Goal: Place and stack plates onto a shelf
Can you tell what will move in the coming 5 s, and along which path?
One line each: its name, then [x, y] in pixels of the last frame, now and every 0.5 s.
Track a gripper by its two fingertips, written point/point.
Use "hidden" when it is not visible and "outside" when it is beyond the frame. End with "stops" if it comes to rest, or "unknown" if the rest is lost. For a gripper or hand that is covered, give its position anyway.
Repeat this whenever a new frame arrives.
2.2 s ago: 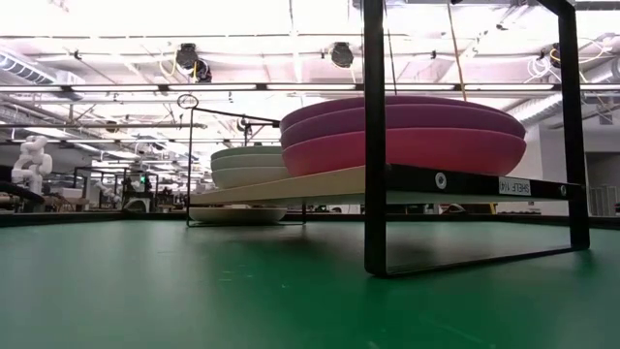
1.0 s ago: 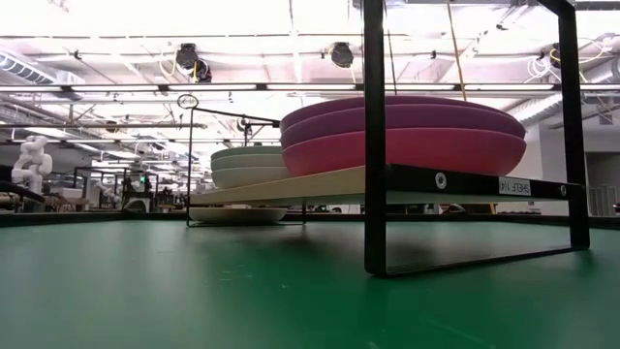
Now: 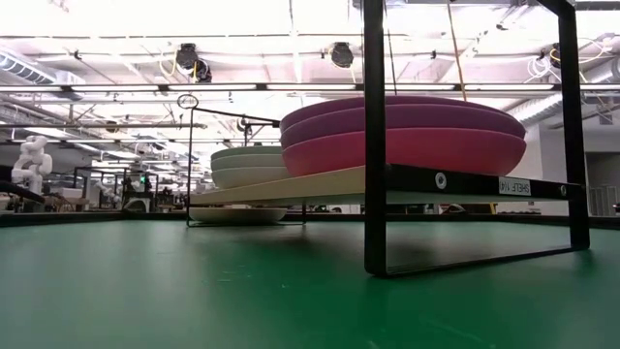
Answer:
cream plate: hidden [21, 169] [89, 123] [157, 78] [225, 33] [270, 73] [278, 116] [272, 138] [270, 144] [269, 147] [266, 151]
robot's left gripper: outside outside outside [18, 13]/[15, 12] [165, 31]/[164, 32] [240, 67]/[239, 67] [251, 118]/[250, 119] [251, 138]/[249, 139] [260, 142]/[259, 143] [262, 147]/[257, 151] [261, 78]/[254, 83]

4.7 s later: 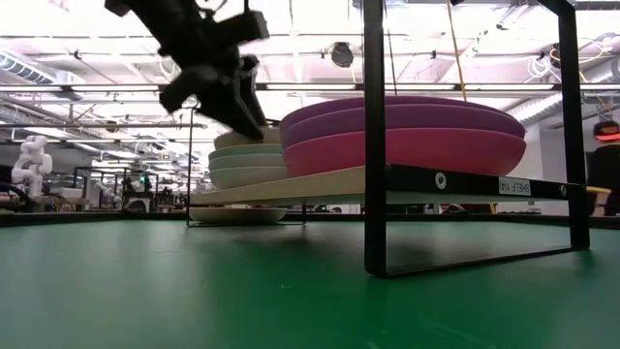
cream plate: [270, 143] [263, 156] [263, 156] [263, 156] [263, 156] [263, 156] [271, 156] stops
pale pink plate: [237, 215] [237, 215] [237, 215] [237, 215] [237, 215] [237, 215] [237, 215] [237, 215] [237, 215] [235, 205] [225, 173]
robot's left gripper: [267, 131]/[260, 139] [248, 46]/[244, 49] [212, 52]/[212, 54] [198, 94]/[200, 100] [174, 132]/[174, 143] [178, 178]/[169, 188] [190, 192]/[181, 203] [192, 195]/[183, 205] [196, 208]/[186, 218] [195, 215]/[193, 217] [194, 194]/[193, 194]

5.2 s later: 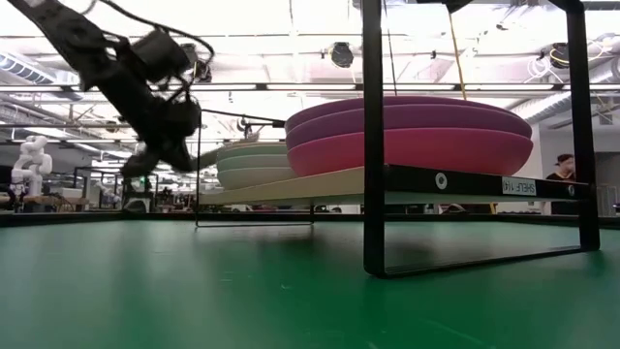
pale pink plate: [219, 154] [215, 85] [248, 51] [267, 39] [277, 41] [287, 44] [295, 48] [302, 53] [320, 51] [352, 41] [373, 57]
robot's left gripper: [192, 169]/[192, 170] [191, 108]/[190, 109] [205, 66]/[204, 67] [226, 63]/[225, 64] [224, 65]/[223, 67] [219, 69]/[217, 70] [218, 69]/[217, 70] [230, 59]/[227, 61] [273, 12]/[255, 30] outside outside
robot's right gripper: outside outside outside outside outside [347, 9]/[343, 10] [349, 35]/[344, 35] [350, 38]/[350, 38] [352, 39]/[352, 39] [422, 29]/[422, 29] [461, 56]/[461, 56]

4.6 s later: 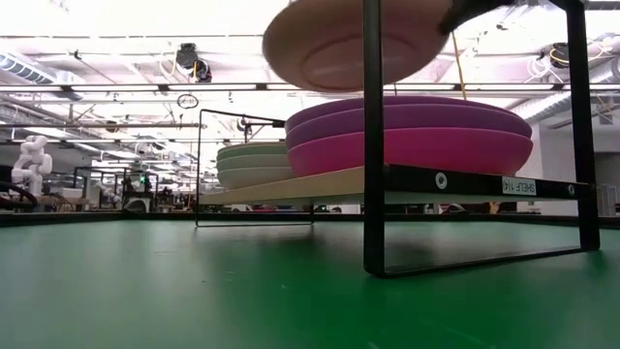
pale pink plate: [358, 39] [377, 62] [396, 85] [401, 91] [402, 102] [403, 113] stops
robot's left gripper: outside outside outside outside outside outside outside outside [207, 39]/[205, 37] [195, 89]/[193, 87] [191, 103]/[188, 102]
robot's right gripper: [433, 28]/[433, 28] [470, 64]/[470, 64] [489, 92]/[487, 91] [489, 86]/[476, 83] [504, 68]/[477, 66] [503, 16]/[475, 21] outside [433, 9]/[433, 9] [436, 55]/[436, 55] [452, 90]/[452, 90] [454, 97]/[454, 97]

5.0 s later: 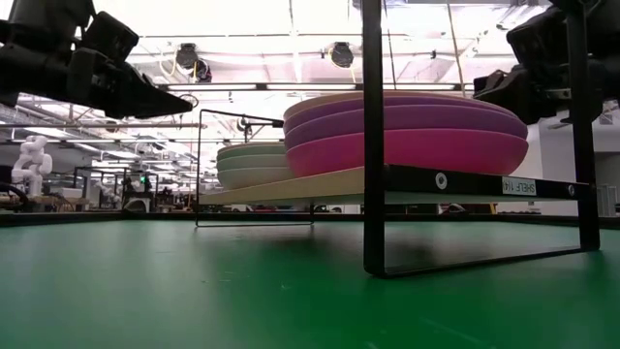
robot's left gripper: [191, 103]/[188, 102] [184, 112]/[182, 111] [178, 99]/[175, 98] [165, 94]/[162, 92] [155, 87]/[152, 85] [154, 86]/[151, 84] [154, 86]/[151, 83] [151, 80]/[147, 76] stops
robot's right gripper: [454, 97]/[454, 97] [463, 105]/[463, 105] [464, 93]/[464, 93] [475, 88]/[475, 88] [482, 87]/[482, 87] [490, 83]/[490, 83] stops

